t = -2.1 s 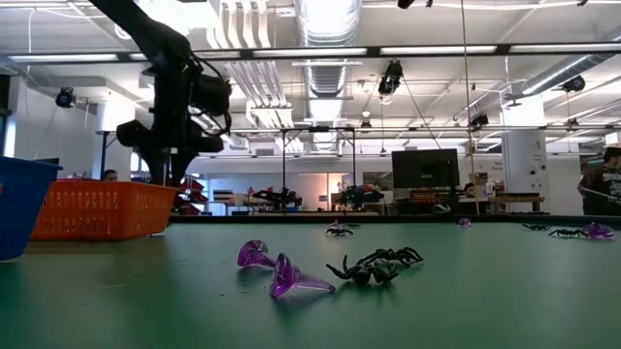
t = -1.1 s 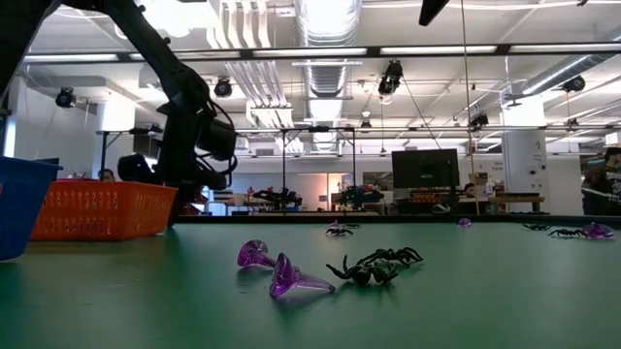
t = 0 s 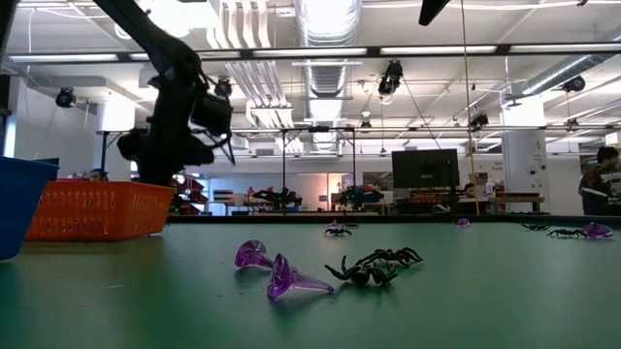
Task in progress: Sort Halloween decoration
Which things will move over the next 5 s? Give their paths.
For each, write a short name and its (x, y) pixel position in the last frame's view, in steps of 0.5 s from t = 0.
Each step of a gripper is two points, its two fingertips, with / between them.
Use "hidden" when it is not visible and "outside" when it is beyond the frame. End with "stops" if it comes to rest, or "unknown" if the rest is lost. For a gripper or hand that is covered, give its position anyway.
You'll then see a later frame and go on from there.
black toy spider: hidden (139, 132) (70, 89) (29, 74) hidden hidden hidden hidden hidden hidden hidden
robot's left gripper: (152, 204)/(152, 204) (148, 145)/(148, 145) (70, 87)/(70, 87) (21, 69)/(21, 69) outside outside outside (54, 104)/(42, 102) (91, 94)/(85, 92) (103, 84)/(100, 82) (105, 84)/(103, 82)
robot's right gripper: (422, 27)/(423, 27) (420, 26)/(423, 27) (413, 24)/(419, 26) (398, 24)/(404, 27) (390, 45)/(397, 48) (390, 47)/(397, 49) (390, 46)/(397, 49) (391, 60)/(398, 62) (430, 140)/(436, 139) (442, 158)/(448, 157) (453, 198)/(463, 193)

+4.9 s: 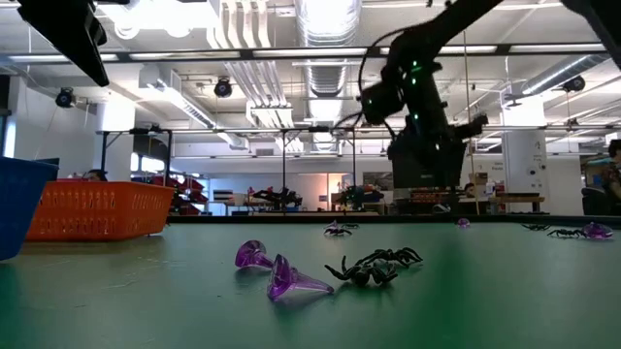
purple plastic ring: (464, 223) (464, 223) (464, 223) (463, 223) (459, 216) (415, 193) (347, 161) (276, 130) (191, 107) (134, 103) (118, 81)
robot's left gripper: (105, 84)/(103, 82) (107, 84)/(105, 81) (108, 85)/(107, 82) (107, 86)/(106, 83) (107, 86)/(106, 83) (87, 83)/(86, 81) (84, 75)/(82, 73) (86, 75)/(84, 73) (92, 75)/(89, 74) (88, 78)/(86, 77) (101, 58)/(94, 49)
robot's right gripper: (446, 188)/(456, 184) (462, 221)/(471, 216) (456, 225)/(466, 221) (465, 233)/(473, 230) (465, 226)/(465, 226) (439, 203)/(439, 203) (360, 177)/(360, 177) (280, 128)/(280, 128) (195, 109)/(195, 109) (128, 97)/(129, 97) (120, 76)/(120, 77)

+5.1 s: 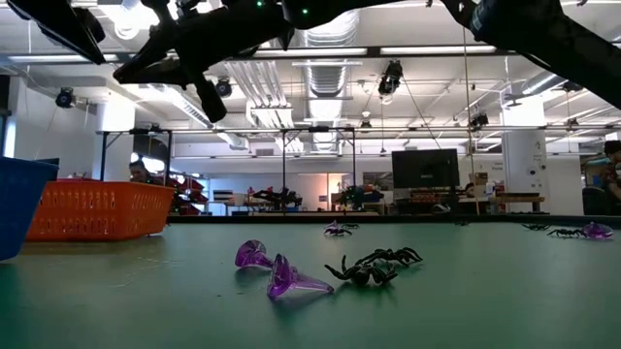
purple plastic ring: (116, 76) (113, 73) (112, 73) (111, 74) (107, 85) (88, 134) (88, 160) hidden hidden hidden hidden
robot's left gripper: (102, 61)/(95, 52) (112, 68)/(108, 64) (122, 68)/(118, 64) (119, 67)/(119, 67) (111, 75)/(111, 75) (87, 126)/(87, 126) (87, 151)/(87, 151) (81, 189)/(81, 189) (86, 194)/(86, 193) (124, 134)/(126, 133) (130, 131)/(132, 130)
robot's right gripper: (118, 74)/(119, 75) (115, 72)/(116, 72) (114, 69)/(114, 69) (114, 68)/(114, 68) (115, 70)/(119, 76) (198, 116)/(210, 126) (278, 133)/(286, 138) (315, 139)/(320, 142) (334, 128)/(338, 130) (363, 85)/(364, 86) (430, 96)/(433, 95)

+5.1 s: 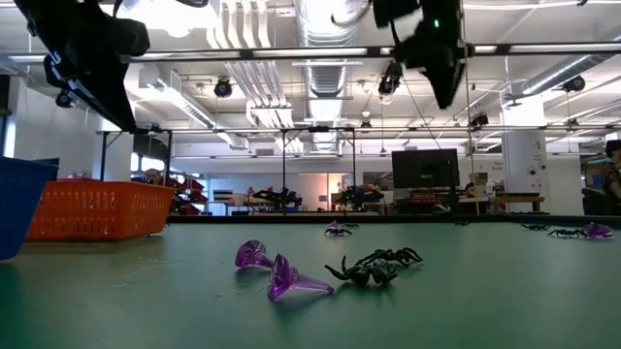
black toy spider: (462, 223) (462, 223) (462, 223) (462, 223) (467, 223) (475, 224) (475, 224) (475, 224) (474, 224) (473, 224) (467, 217)
robot's left gripper: (131, 130)/(133, 129) (142, 120)/(145, 118) stops
robot's right gripper: (443, 108)/(446, 106) (444, 184)/(456, 183) (446, 209)/(463, 210) (451, 229)/(467, 226) (464, 231)/(467, 231) (462, 209)/(462, 209) (462, 201)/(471, 200) (465, 221)/(481, 218) (474, 241)/(488, 238) (483, 247)/(483, 247) (465, 211)/(465, 211)

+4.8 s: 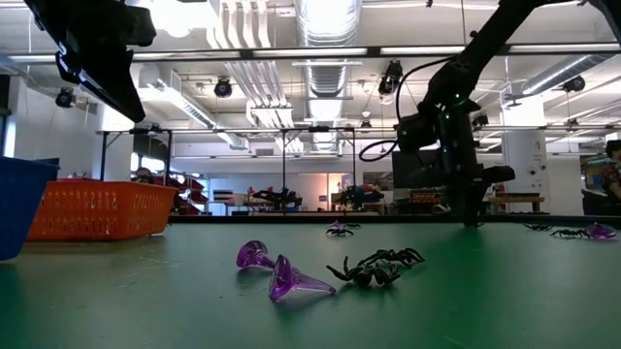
black toy spider: (474, 224) (457, 207) (415, 176) (351, 128) (294, 38) hidden hidden hidden (128, 267) stops
robot's left gripper: (141, 120)/(143, 119) (141, 119)/(143, 117) (143, 117)/(144, 116) (139, 107)/(139, 104) (180, 19)/(178, 12) outside outside outside outside outside outside
robot's right gripper: (471, 227)/(471, 227) (460, 196)/(460, 196) (423, 173)/(424, 173) (353, 128)/(353, 128) (297, 36)/(297, 36) outside outside outside outside (242, 5)/(251, 30) outside/(248, 24)

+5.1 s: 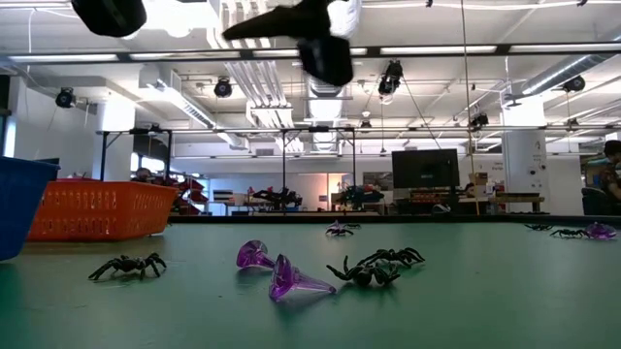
black toy spider: (128, 267) (128, 267) (128, 267) (128, 267) (128, 267) (136, 267) (147, 269) (153, 269) (176, 269) (183, 264) (179, 258)
robot's left gripper: outside outside outside (118, 74)/(104, 54) (125, 137)/(104, 120) (122, 252)/(96, 253) (139, 239)/(114, 239) (157, 211)/(125, 205) (174, 306)/(143, 322) (166, 314)/(163, 316) (130, 169)/(129, 169)
robot's right gripper: outside/(231, 34) (111, 64)/(136, 103) (176, 130)/(196, 158) (347, 65)/(351, 84) outside/(350, 5) outside outside outside outside outside outside

